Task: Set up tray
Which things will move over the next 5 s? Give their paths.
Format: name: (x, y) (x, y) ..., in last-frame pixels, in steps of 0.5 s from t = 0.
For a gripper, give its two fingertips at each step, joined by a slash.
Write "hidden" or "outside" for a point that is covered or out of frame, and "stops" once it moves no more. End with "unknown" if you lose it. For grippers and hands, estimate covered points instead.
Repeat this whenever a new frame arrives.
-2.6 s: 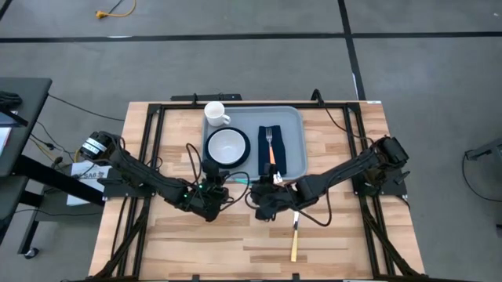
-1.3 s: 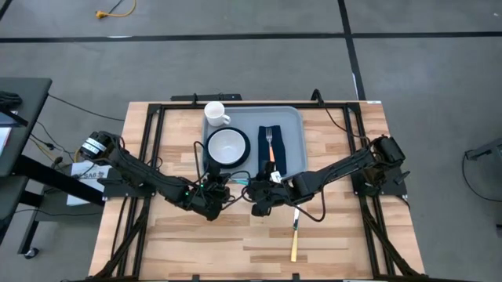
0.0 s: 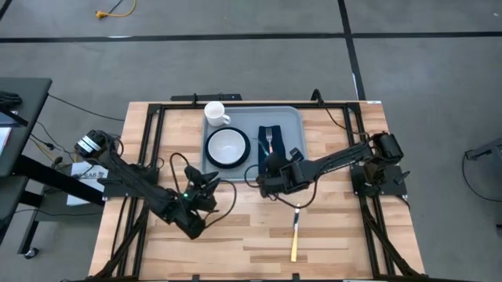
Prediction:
spoon with teal handle: (266, 152) (266, 148) (267, 145) (267, 141) (267, 143) (267, 149) stops
robot's left gripper: (219, 172)/(221, 177) (199, 179)/(200, 187) (189, 194)/(186, 202) (189, 191)/(187, 199) (189, 194)/(186, 202) stops
robot's right gripper: (272, 160)/(273, 159) (263, 143)/(265, 142) (262, 148)/(263, 148) (266, 150)/(267, 150) (267, 146)/(268, 147) (264, 152)/(265, 153) stops

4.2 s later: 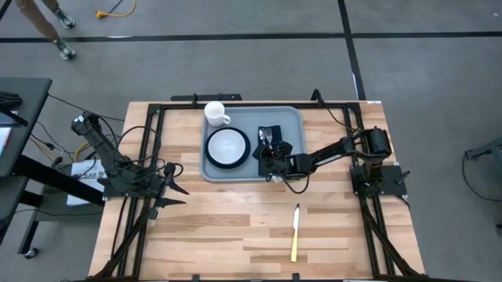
robot's right gripper: (262, 150)/(264, 151) (262, 150)/(264, 151) (262, 150)/(264, 151) (262, 150)/(264, 151) (261, 151)/(263, 152) (257, 151)/(265, 154) (257, 152)/(265, 154) (263, 148)/(271, 150) (273, 165)/(278, 164) (283, 209)/(288, 209) (288, 218)/(292, 218)

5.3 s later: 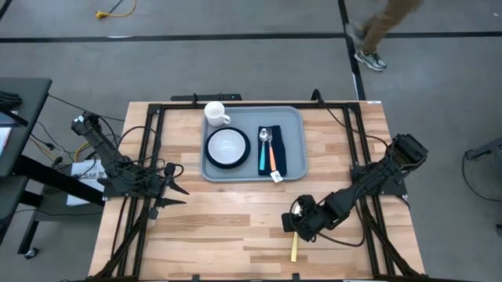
robot's left gripper: (189, 195)/(187, 202) (189, 195)/(187, 202) (189, 195)/(187, 203) (190, 194)/(187, 201) (190, 194)/(187, 201) (190, 194)/(187, 201) (188, 198)/(185, 205) (181, 213)/(175, 220) stops

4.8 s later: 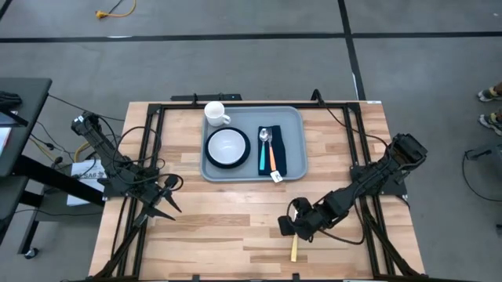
knife with yellow handle: (296, 233) (289, 234) (283, 235) (282, 236) (283, 239) (286, 241) (289, 239) (290, 233) (293, 217) (288, 185) (281, 158)
robot's right gripper: (284, 232)/(295, 231) (285, 238)/(296, 238) (284, 236)/(295, 236) (273, 231)/(284, 232) (282, 237)/(293, 238) (287, 240)/(294, 240) (291, 237)/(292, 236) (288, 231)/(289, 230) (294, 220)/(295, 220) (288, 185)/(289, 185) (277, 154)/(278, 154)

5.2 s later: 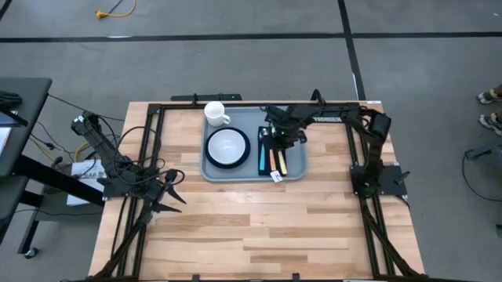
robot's right gripper: (279, 151)/(279, 151) (280, 149)/(280, 148) (278, 150)/(282, 150) (277, 150)/(282, 150) (278, 150)/(282, 149) (277, 147)/(282, 146) (279, 146)/(282, 143) (274, 236)/(272, 230) (297, 277)/(290, 271) (297, 225)/(290, 219) (309, 190)/(306, 184)

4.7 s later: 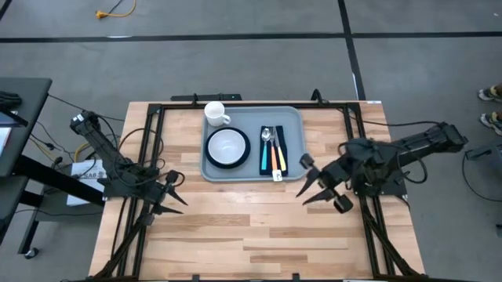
robot's left gripper: (188, 205)/(185, 213) (181, 187)/(178, 195) (187, 187)/(185, 194) (189, 183)/(187, 191) stops
robot's right gripper: (302, 205)/(297, 199) (312, 192)/(309, 187) (310, 198)/(307, 193) stops

